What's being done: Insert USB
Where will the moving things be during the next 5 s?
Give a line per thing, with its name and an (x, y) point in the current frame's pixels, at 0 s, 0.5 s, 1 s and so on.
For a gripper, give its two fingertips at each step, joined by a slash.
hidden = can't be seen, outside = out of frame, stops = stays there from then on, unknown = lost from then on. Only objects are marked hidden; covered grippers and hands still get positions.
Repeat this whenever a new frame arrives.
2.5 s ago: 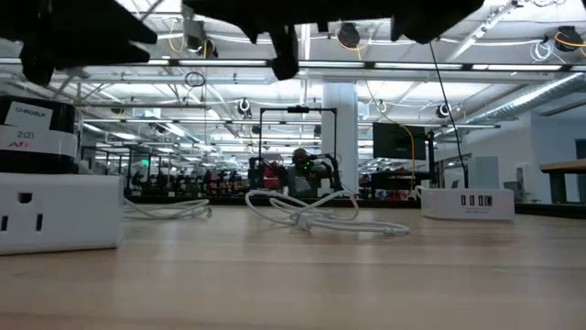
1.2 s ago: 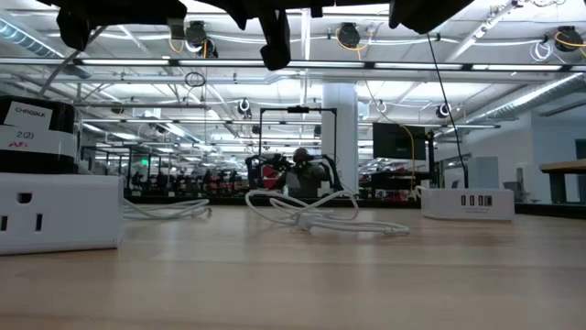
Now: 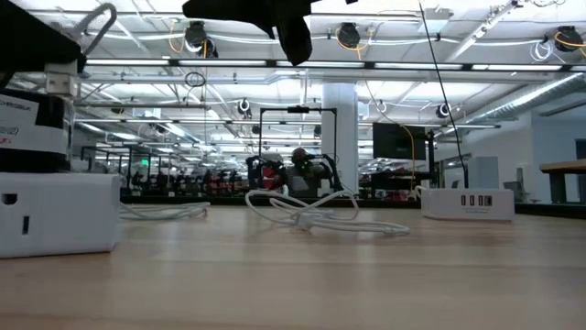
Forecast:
white power strip with outlets: (55, 214) (53, 216) (52, 216) (52, 216) (52, 216) (56, 216) (62, 215) (69, 214) (73, 214) stops
black labelled USB charger: (28, 130) (23, 127) (22, 126) (22, 126) (22, 126) (31, 129) (47, 132) (62, 136) (71, 138) stops
robot's left gripper: (77, 33)/(74, 29) outside outside outside outside outside outside outside outside stops
robot's right gripper: outside/(187, 11) (167, 30)/(176, 48) outside outside outside outside outside outside (43, 21)/(43, 21) (48, 40)/(48, 40) (54, 31)/(54, 31)

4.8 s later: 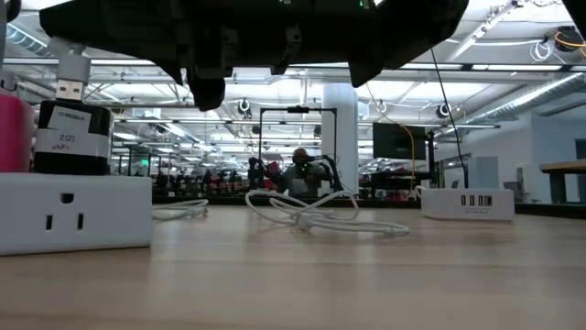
white power strip with outlets: (74, 214) (74, 214) (74, 214) (74, 214) (74, 214) (74, 214) (71, 214) (58, 214) (46, 216) stops
black labelled USB charger: (73, 138) (73, 138) (73, 138) (73, 138) (75, 138) (75, 138) (67, 137) (36, 133) (9, 126) stops
pink USB charger: (12, 134) (12, 134) (12, 134) (12, 134) (12, 134) (12, 134) (10, 133) (1, 128) hidden hidden hidden
white USB cable: (114, 169) (114, 169) (114, 169) (114, 169) (114, 169) (114, 169) (114, 169) (104, 170) (96, 174) stops
robot's right gripper: (51, 21)/(51, 21) (59, 41)/(59, 41) (60, 34)/(60, 34) (47, 25)/(47, 25) (64, 73)/(64, 73) (70, 100)/(71, 100) (65, 91)/(81, 100) (126, 8)/(136, 36) (264, 100)/(261, 108) (288, 149)/(286, 151) (351, 180)/(342, 182)

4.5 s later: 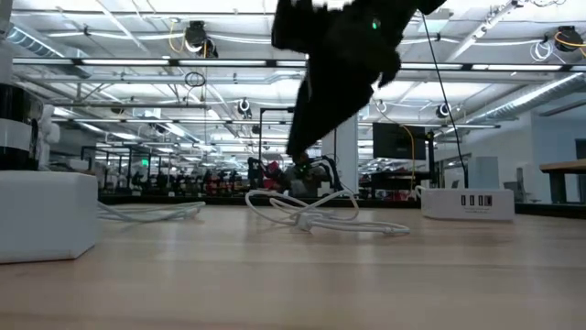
white USB cable: (320, 214) (320, 214) (320, 214) (337, 194) (355, 177) (359, 167) (354, 163) (351, 163) (357, 159) (368, 151) (353, 147)
robot's left gripper: outside outside (156, 39)/(156, 39) (191, 39)/(191, 39) (265, 13)/(255, 6) (327, 48)/(310, 37) (330, 74)/(313, 65) (316, 75)/(309, 72) (340, 41)/(338, 39) (363, 7)/(362, 5) (360, 13)/(360, 12)
robot's right gripper: (288, 149)/(286, 151) (351, 180)/(342, 182) (347, 214)/(342, 213) (380, 217)/(380, 218) (389, 97)/(389, 97) (387, 75)/(387, 75) (378, 61)/(378, 61) (377, 59)/(377, 59) (362, 18)/(361, 22) (390, 23)/(392, 30) (345, 10)/(348, 23)

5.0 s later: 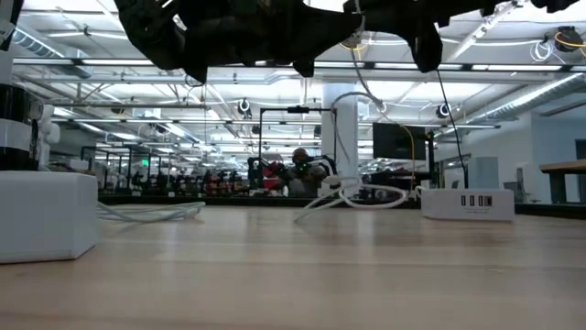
white USB cable: (353, 147) (349, 129) (361, 136) (363, 140) (361, 145) (396, 171) (414, 185) (418, 187) (420, 187) (423, 187) (426, 188)
robot's left gripper: (360, 13)/(360, 12) (359, 3)/(359, 2) (360, 1)/outside (360, 12)/(360, 11) (359, 29)/(359, 24) (357, 50)/(357, 45) (352, 77)/(352, 73) stops
robot's right gripper: (345, 10)/(348, 23) outside outside/(368, 12) (348, 12)/(351, 23) (362, 15)/(362, 15) (434, 82)/(434, 82) (463, 137)/(463, 137) (470, 136)/(470, 136) (475, 140)/(475, 140) (478, 135)/(478, 135) (471, 139)/(471, 139)

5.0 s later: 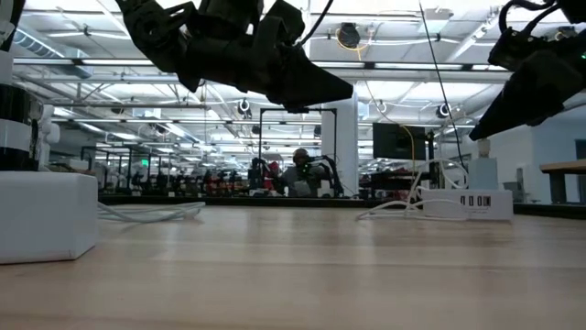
white USB cable: (426, 188) (422, 188) (418, 187) (405, 190) (359, 186) stops
white power strip with USB ports: (467, 204) (461, 204) (461, 204) (450, 204) (404, 204) stops
pale blue USB charger: (483, 174) (476, 174) (476, 174) (464, 173) (417, 171) stops
robot's left gripper: (351, 80)/(351, 76) (350, 80)/(350, 76) (336, 73)/(335, 71) (330, 88)/(330, 88) (318, 79)/(318, 79) (292, 65)/(292, 65) stops
robot's right gripper: (471, 139)/(471, 139) (458, 135)/(458, 135) (450, 135)/(450, 135) (463, 158)/(463, 158) (413, 136)/(413, 136) (407, 126)/(407, 126) (404, 134)/(404, 134) (411, 136)/(411, 136) (411, 146)/(411, 146) (411, 160)/(411, 160) (414, 164)/(414, 164)

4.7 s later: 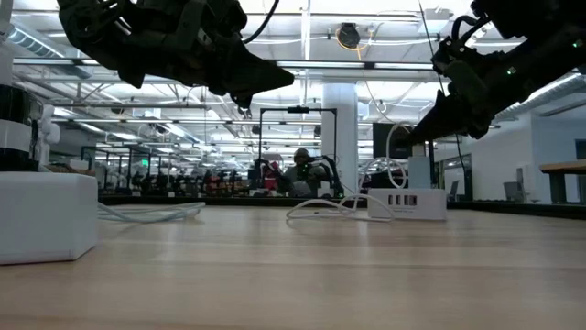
white USB cable: (361, 188) (362, 188) (363, 189) (363, 188) (363, 188) (362, 189) (360, 189) (367, 188) (378, 188) stops
white power strip with USB ports: (407, 204) (408, 204) (410, 204) (409, 204) (410, 204) (406, 204) (401, 204) (409, 204) (423, 204) stops
pale blue USB charger: (419, 172) (421, 172) (422, 172) (422, 172) (423, 172) (417, 173) (411, 173) (420, 173) (437, 172) stops
robot's left gripper: (292, 67)/(292, 67) (292, 67)/(292, 67) (292, 66)/(292, 66) (292, 66)/(292, 66) (292, 66)/(292, 66) (292, 66)/(292, 66) (291, 71)/(291, 70) (291, 70)/(291, 70) (283, 44)/(283, 44) (235, 31)/(235, 31) (193, 67)/(193, 67)
robot's right gripper: (413, 163)/(413, 163) (416, 163)/(416, 163) (418, 166)/(419, 167) (410, 155)/(413, 156) (420, 144)/(423, 144) (419, 158)/(420, 158) (421, 173)/(421, 173) (427, 168)/(427, 168) (437, 139)/(439, 140) (406, 62)/(406, 62) (400, 80)/(400, 80)

